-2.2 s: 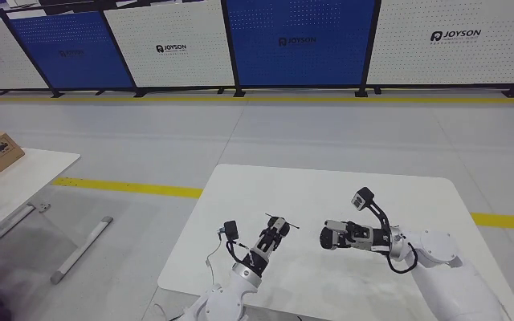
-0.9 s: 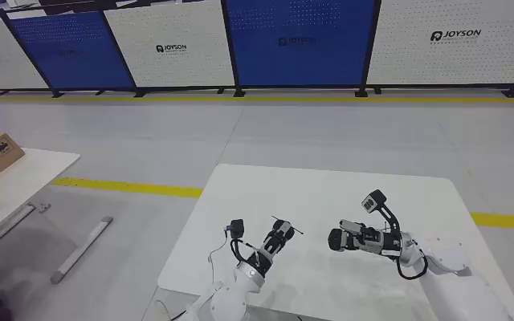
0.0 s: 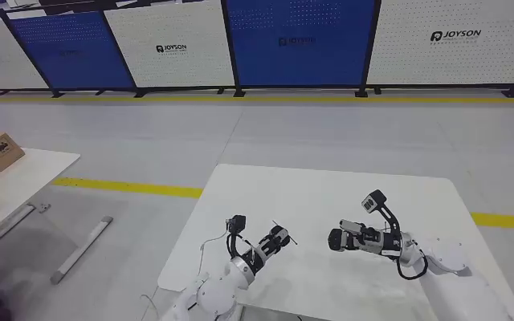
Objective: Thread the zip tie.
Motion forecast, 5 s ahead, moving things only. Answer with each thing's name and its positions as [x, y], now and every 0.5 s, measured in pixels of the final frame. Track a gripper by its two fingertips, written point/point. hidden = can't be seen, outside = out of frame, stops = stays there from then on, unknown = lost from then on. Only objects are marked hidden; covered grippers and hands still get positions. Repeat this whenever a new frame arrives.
black zip tie: [285, 233] [289, 224] [286, 226] [287, 222] [287, 223] [284, 229] [282, 234] [282, 226] [285, 221] [285, 216] [293, 225]
robot's left gripper: [287, 228]/[287, 228] [291, 220]/[291, 219] [288, 222]/[288, 222] [288, 222]/[289, 222] [288, 220]/[288, 220] [287, 221]/[287, 221] [284, 232]/[284, 232] [288, 220]/[288, 220] [284, 217]/[284, 217] [285, 210]/[285, 210] [295, 222]/[295, 222]

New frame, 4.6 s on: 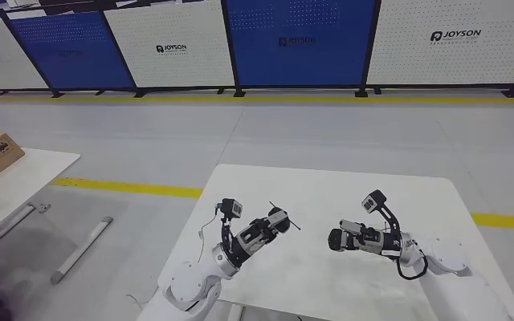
black zip tie: [285, 215] [295, 227] stops
robot's left gripper: [286, 210]/[286, 210] [297, 223]/[297, 223] [293, 217]/[293, 217] [294, 222]/[294, 221] stops
robot's right gripper: [342, 222]/[328, 239] [342, 222]/[328, 239] [342, 222]/[328, 239] [342, 222]/[328, 239] [342, 221]/[336, 233] [345, 210]/[363, 221] [346, 208]/[370, 219] [350, 205]/[384, 219] [356, 216]/[396, 223] [357, 218]/[399, 224] [360, 221]/[403, 228]

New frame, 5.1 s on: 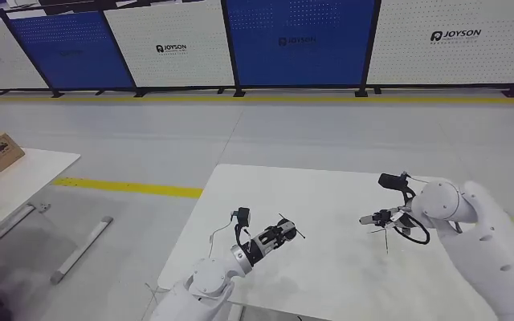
robot's right gripper: [360, 221]/[403, 228] [359, 221]/[402, 229] [360, 223]/[404, 232] [359, 227]/[404, 235] [362, 226]/[406, 235] [366, 229]/[410, 236] [367, 232]/[413, 237] [374, 234]/[407, 237] [379, 236]/[402, 239] [381, 236]/[399, 239] [377, 238]/[397, 240]

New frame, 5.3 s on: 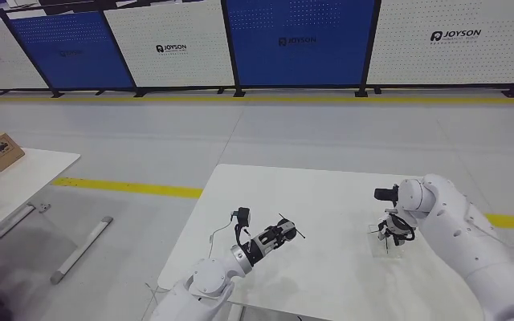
black zip tie: [386, 238] [386, 238] [387, 238] [387, 236] [386, 234] [386, 232] [387, 231] [386, 225] [387, 223] [388, 224] [382, 226]
robot's right gripper: [376, 238]/[396, 240] [379, 239]/[391, 240] [380, 240]/[391, 241] [385, 240]/[386, 240] [384, 235]/[384, 235] [383, 234]/[383, 234] [386, 232]/[386, 232] [385, 232]/[386, 232] [388, 218]/[389, 218] [387, 225]/[388, 225] [371, 227]/[372, 227]

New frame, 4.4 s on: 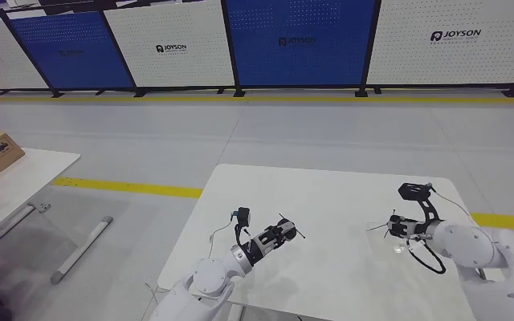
black zip tie: [292, 226] [291, 222] [291, 219] [290, 216] [288, 212] [285, 208] [281, 206] [282, 209] [287, 216] stops
black zip tie: [390, 224] [383, 225] [377, 227] [373, 228] [373, 228] [369, 226] [361, 224] [345, 226] [342, 225] [331, 223] [333, 223]
robot's left gripper: [294, 222]/[294, 221] [294, 222]/[294, 221] [294, 222]/[294, 221] [292, 209]/[292, 209] [294, 211]/[294, 211] [283, 201]/[283, 201] [283, 201]/[283, 201] [283, 207]/[283, 207] [289, 212]/[289, 212] stops
robot's right gripper: [387, 225]/[388, 225] [377, 223]/[377, 223] [370, 228]/[370, 228] [370, 228]/[370, 228] [370, 228]/[370, 228] [370, 228]/[370, 228] [354, 221]/[354, 221] [341, 225]/[341, 224] [340, 224]/[341, 224] [326, 222]/[326, 222] [331, 218]/[332, 218]

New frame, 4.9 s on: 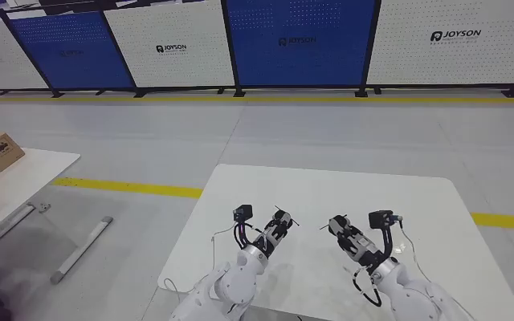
black zip tie: [333, 222] [331, 223] [328, 224] [326, 225] [323, 221] [322, 221] [322, 221] [321, 222] [317, 224] stops
robot's right gripper: [329, 220]/[329, 219] [321, 222]/[322, 222] [324, 222]/[325, 222] [324, 222]/[325, 223] [319, 218]/[319, 218] [319, 218]/[319, 218] [319, 218]/[319, 218] [319, 218]/[319, 218] [312, 222]/[313, 222] [316, 218]/[316, 219] [315, 217]/[315, 217]

